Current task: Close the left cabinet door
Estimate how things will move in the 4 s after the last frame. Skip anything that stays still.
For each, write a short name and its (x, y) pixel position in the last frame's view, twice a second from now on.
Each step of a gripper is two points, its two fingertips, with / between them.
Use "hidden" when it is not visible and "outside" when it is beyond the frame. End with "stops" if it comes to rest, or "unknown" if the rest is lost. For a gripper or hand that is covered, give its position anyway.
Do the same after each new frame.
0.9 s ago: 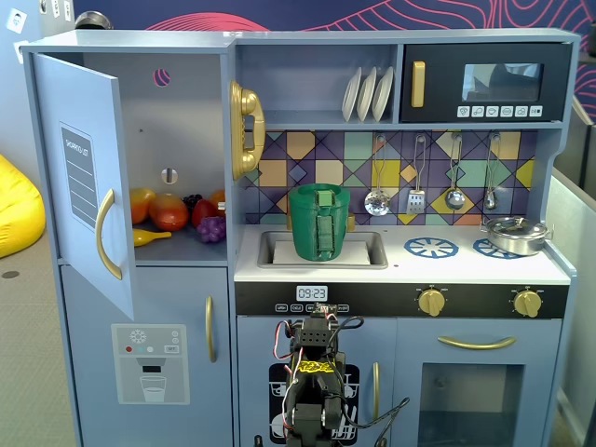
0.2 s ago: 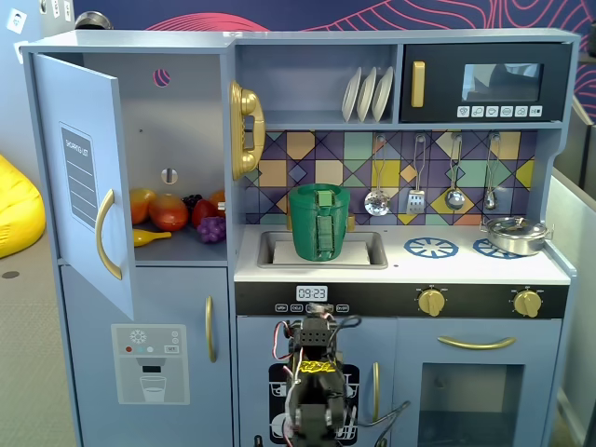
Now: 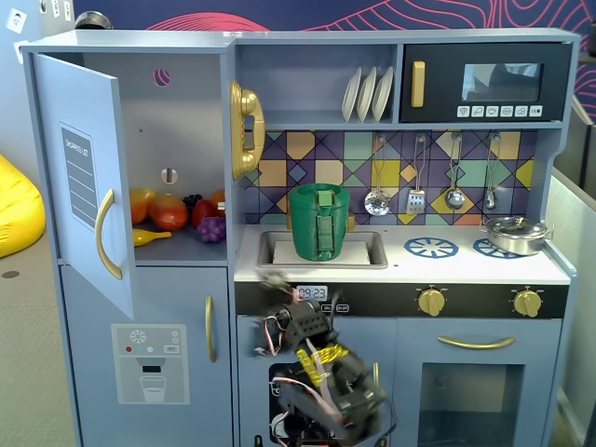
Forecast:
blue cabinet door with shopping list: (83, 177) (83, 177) (90, 176) (114, 169) (135, 158) stops
black robot gripper: (263, 319)/(259, 326) (134, 322)/(130, 333) (67, 309)/(62, 322) (111, 267)/(103, 277) (177, 247)/(167, 254) (241, 307)/(234, 312) (317, 341)/(311, 343) (318, 337)/(312, 340) (319, 335)/(313, 338)

